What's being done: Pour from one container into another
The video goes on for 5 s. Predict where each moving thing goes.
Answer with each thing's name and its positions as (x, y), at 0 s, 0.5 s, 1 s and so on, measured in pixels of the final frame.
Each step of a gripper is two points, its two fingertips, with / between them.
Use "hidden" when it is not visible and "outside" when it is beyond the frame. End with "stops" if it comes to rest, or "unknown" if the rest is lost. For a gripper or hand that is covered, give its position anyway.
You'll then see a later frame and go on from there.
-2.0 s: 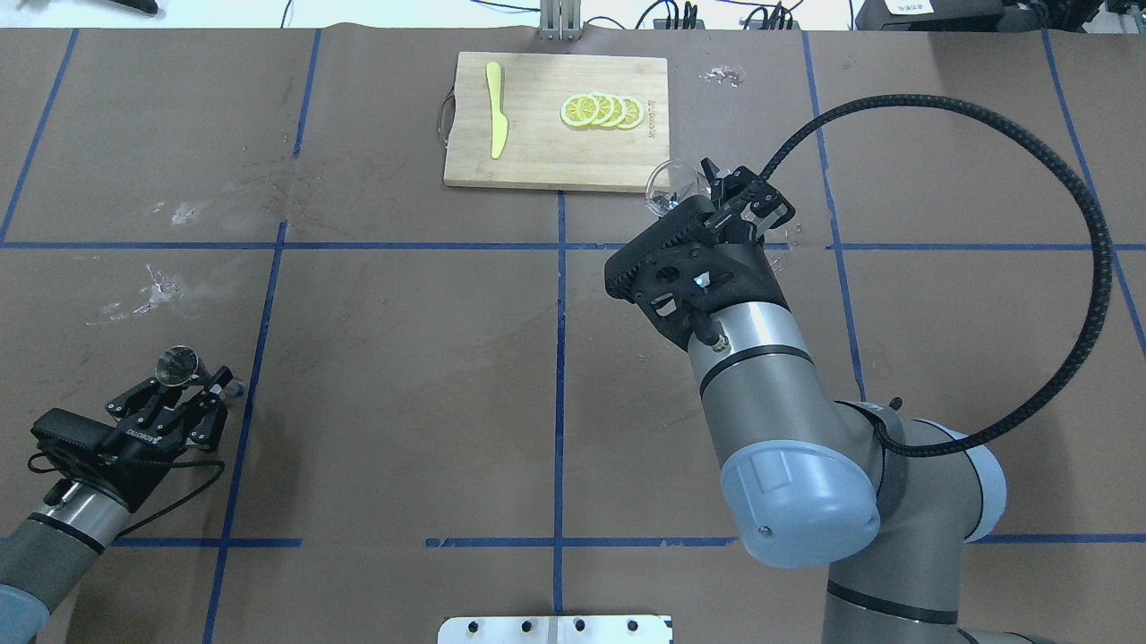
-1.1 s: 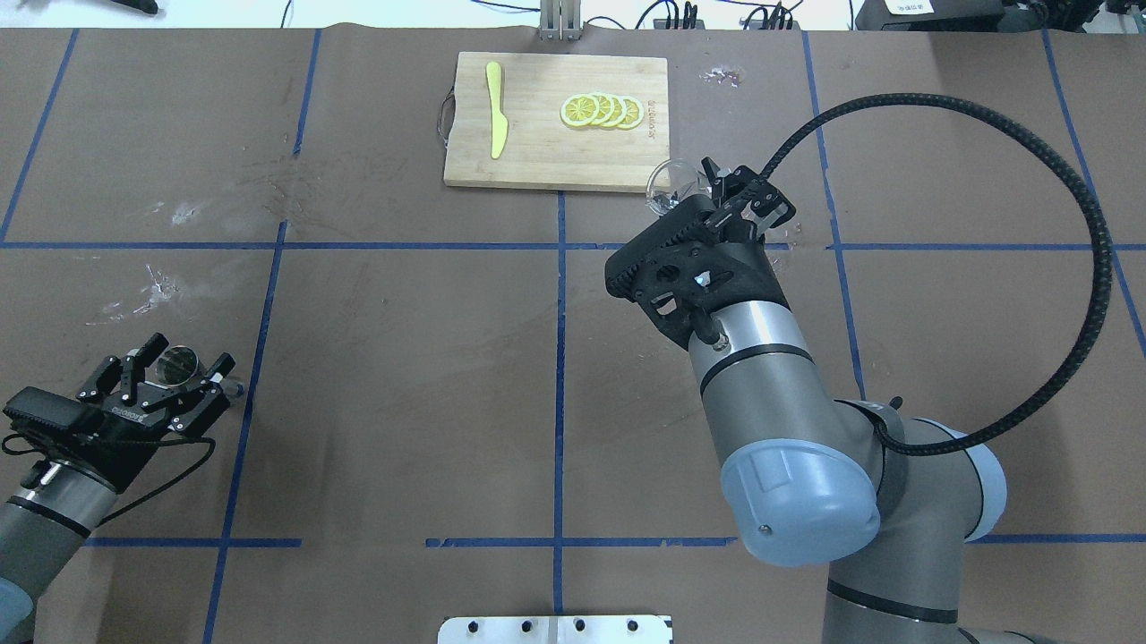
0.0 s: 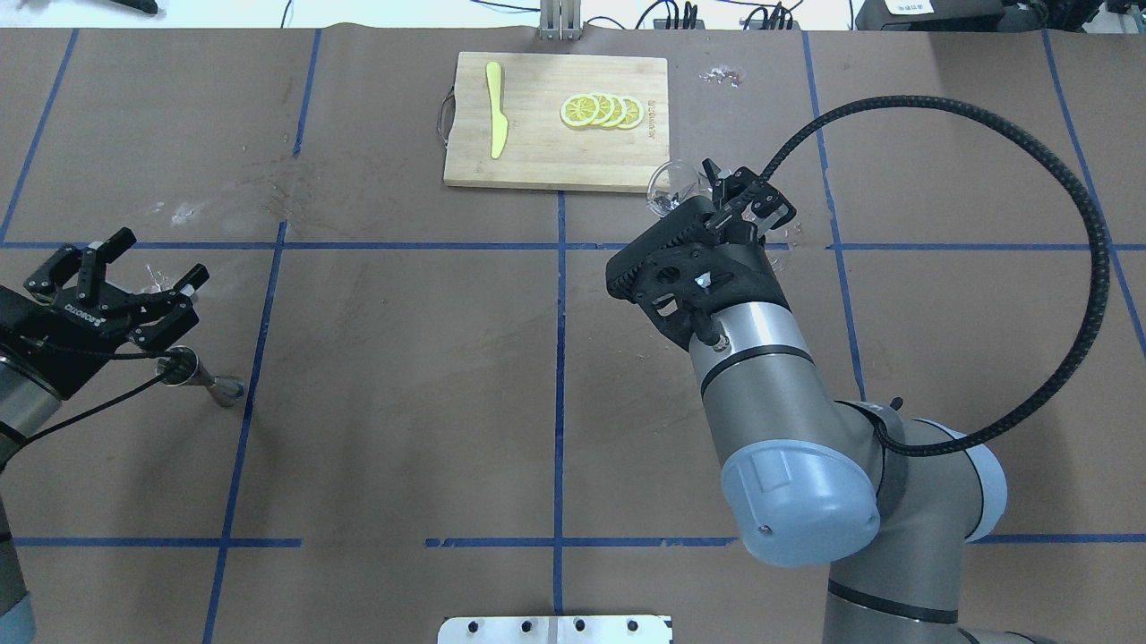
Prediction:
small clear glass cup: (677, 188) (677, 189) (678, 191) (682, 193) (682, 194) (694, 201) (733, 219) (780, 258) (815, 296) (835, 316) (847, 335)
robot's left gripper: (135, 232)/(204, 267) (61, 145)/(129, 195) outside/(24, 122) outside outside outside outside stops
robot's right gripper: (667, 199)/(708, 167) (667, 200)/(708, 168) (668, 200)/(709, 168) (671, 202)/(712, 170) (673, 203)/(713, 171) (673, 204)/(713, 172) (715, 222)/(757, 195) (764, 259)/(808, 244) (787, 294)/(829, 288) (808, 308)/(848, 306) (819, 325)/(857, 325)

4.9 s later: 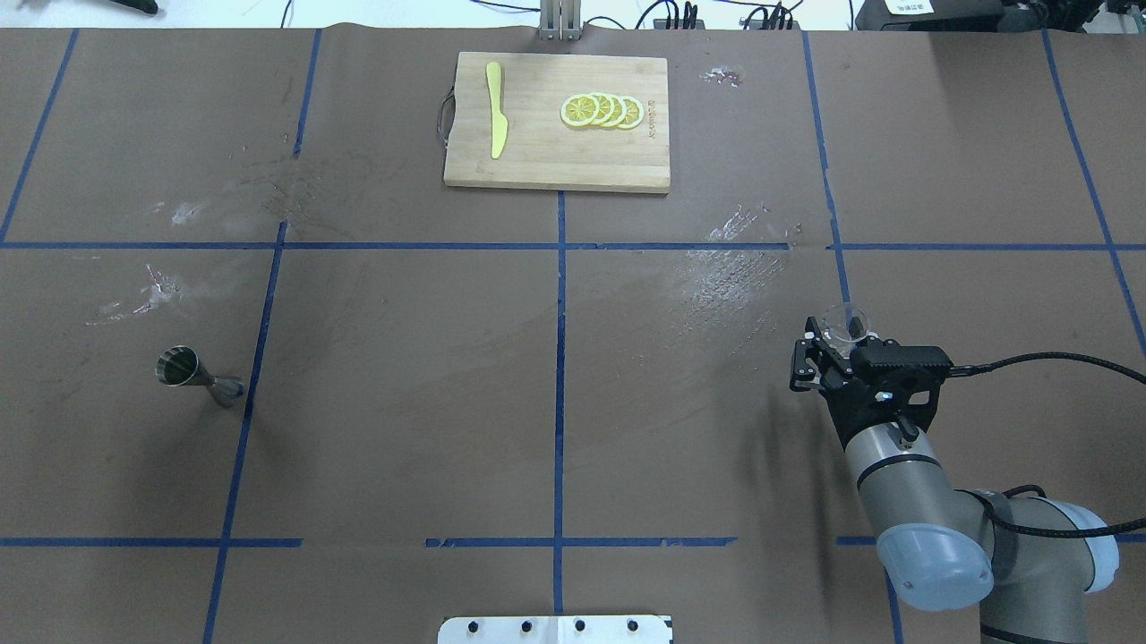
small clear glass cup: (838, 329) (870, 353) (884, 368) (883, 373) (883, 374) (884, 374) (875, 374) (863, 374) stops
robot's right gripper: (813, 321)/(851, 320) (845, 340)/(882, 340) (855, 353)/(891, 352) (852, 357)/(888, 356) (833, 360)/(891, 359) (826, 361)/(892, 358) (826, 358)/(885, 355) (824, 356)/(884, 352) (820, 338)/(890, 331) (847, 282)/(918, 274) (925, 253)/(996, 241)

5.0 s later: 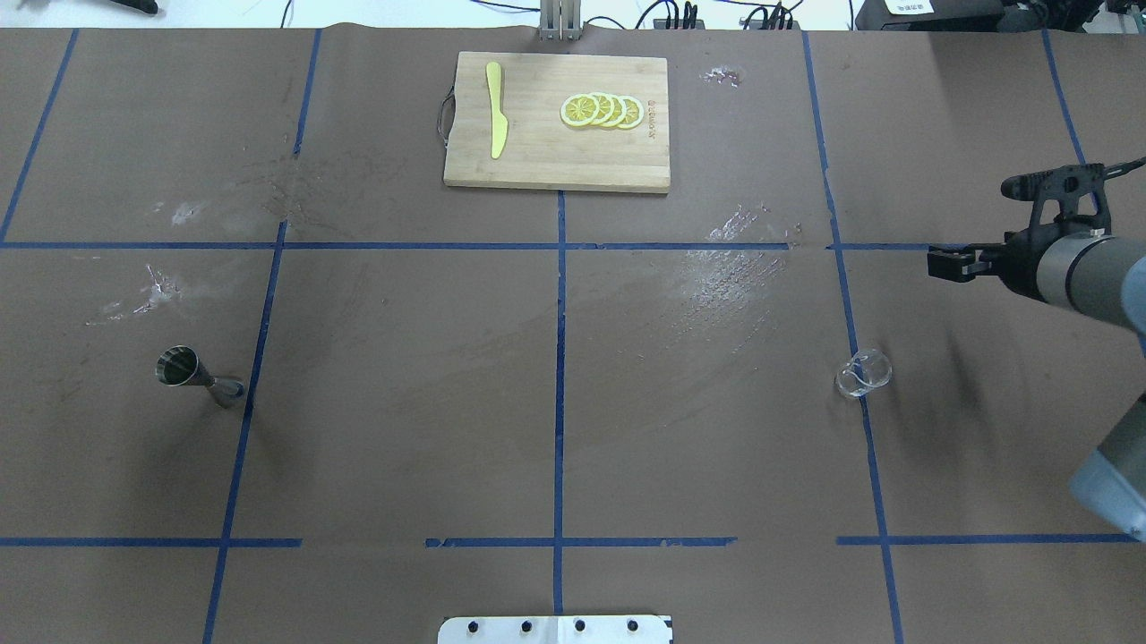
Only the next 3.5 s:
robot's right gripper: (933, 252)/(1004, 239) (1109, 235)/outside outside outside outside outside outside outside

